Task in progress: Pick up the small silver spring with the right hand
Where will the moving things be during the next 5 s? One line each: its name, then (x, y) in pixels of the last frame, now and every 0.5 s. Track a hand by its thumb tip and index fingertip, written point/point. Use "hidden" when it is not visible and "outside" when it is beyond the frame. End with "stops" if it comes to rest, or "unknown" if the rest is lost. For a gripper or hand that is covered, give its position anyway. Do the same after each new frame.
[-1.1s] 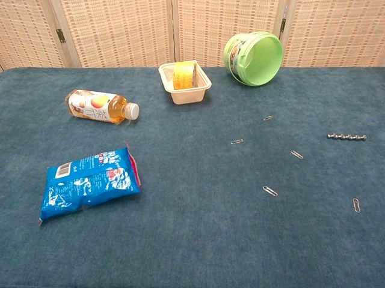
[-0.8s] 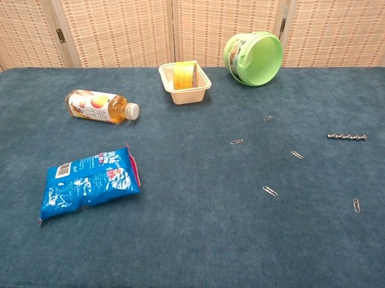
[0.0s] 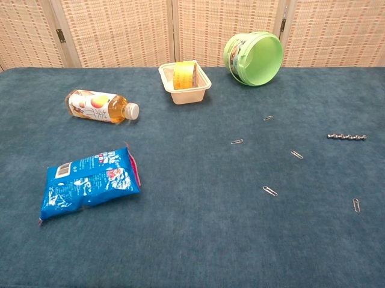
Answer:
small silver beaded spring: (347, 137) (347, 137) (347, 137) (347, 137) (347, 137) (347, 137) (349, 136) (351, 133) (350, 127) (341, 123) (328, 122)
right robot hand: outside (358, 131)/(348, 122) (350, 137)/(341, 126) (342, 140)/(333, 131) (342, 140)/(332, 130) (335, 141)/(331, 137) (337, 141)/(334, 137) (340, 137)/(337, 133) (343, 130)/(340, 125) (342, 122)/(339, 118) (339, 114)/(336, 109)

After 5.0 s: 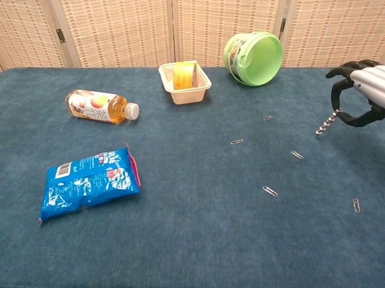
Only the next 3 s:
small silver beaded spring: (328, 122) (320, 123) (310, 135) (315, 135) (352, 119) (384, 132) (384, 147)
silver paper clip: (297, 155) (297, 155) (297, 155) (304, 149) (339, 133) (383, 137) (383, 150)
right robot hand: (339, 114)/(336, 109) (331, 114)/(328, 110) (321, 126)/(318, 122) (327, 126)/(324, 121) (359, 107)/(356, 103) outside outside

